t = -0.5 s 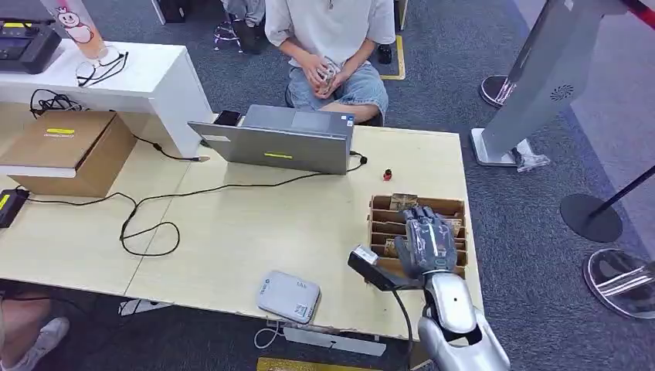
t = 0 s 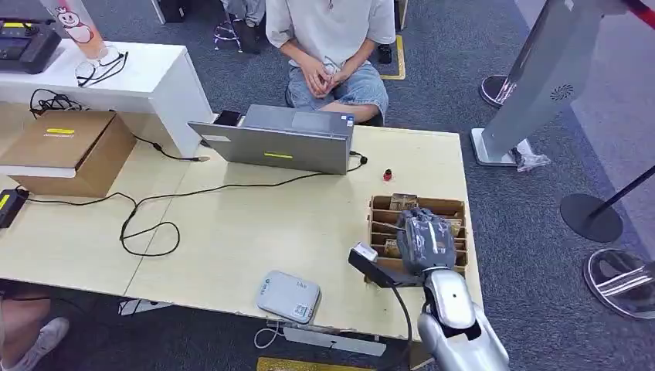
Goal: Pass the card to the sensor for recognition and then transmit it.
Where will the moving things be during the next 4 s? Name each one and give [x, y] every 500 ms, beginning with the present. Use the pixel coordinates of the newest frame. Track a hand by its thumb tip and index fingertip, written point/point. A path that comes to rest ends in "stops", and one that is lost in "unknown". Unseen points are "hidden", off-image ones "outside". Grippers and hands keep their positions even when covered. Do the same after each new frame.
small tan card: [403, 203] [402, 204] [401, 206] [401, 206] [399, 206] [394, 208] [392, 206] [392, 201] [388, 193]
stack of yellow cards: [330, 75] [329, 77] [328, 79] [320, 83] [316, 87] [318, 91] [317, 96] stops
robot hand: [399, 233]/[402, 215] [399, 230]/[402, 215] [398, 228]/[401, 214] [398, 225]/[401, 213] [399, 221]/[401, 211] [400, 218]/[402, 209] [402, 214]/[403, 206] [403, 211]/[404, 203] [398, 205]/[400, 197]
human hand on the left: [329, 75]/[326, 87] [328, 77]/[325, 89] [327, 79]/[323, 92] [317, 78]/[317, 94] [311, 79]/[315, 96] [317, 85]/[320, 98] [317, 90]/[319, 101] stops
human hand on the right: [332, 78]/[320, 93] [330, 79]/[319, 96] [329, 81]/[318, 98] [330, 80]/[320, 96] [347, 78]/[336, 95] [387, 74]/[371, 98] [408, 100]/[387, 129] [408, 130]/[386, 158] [403, 133]/[381, 161]

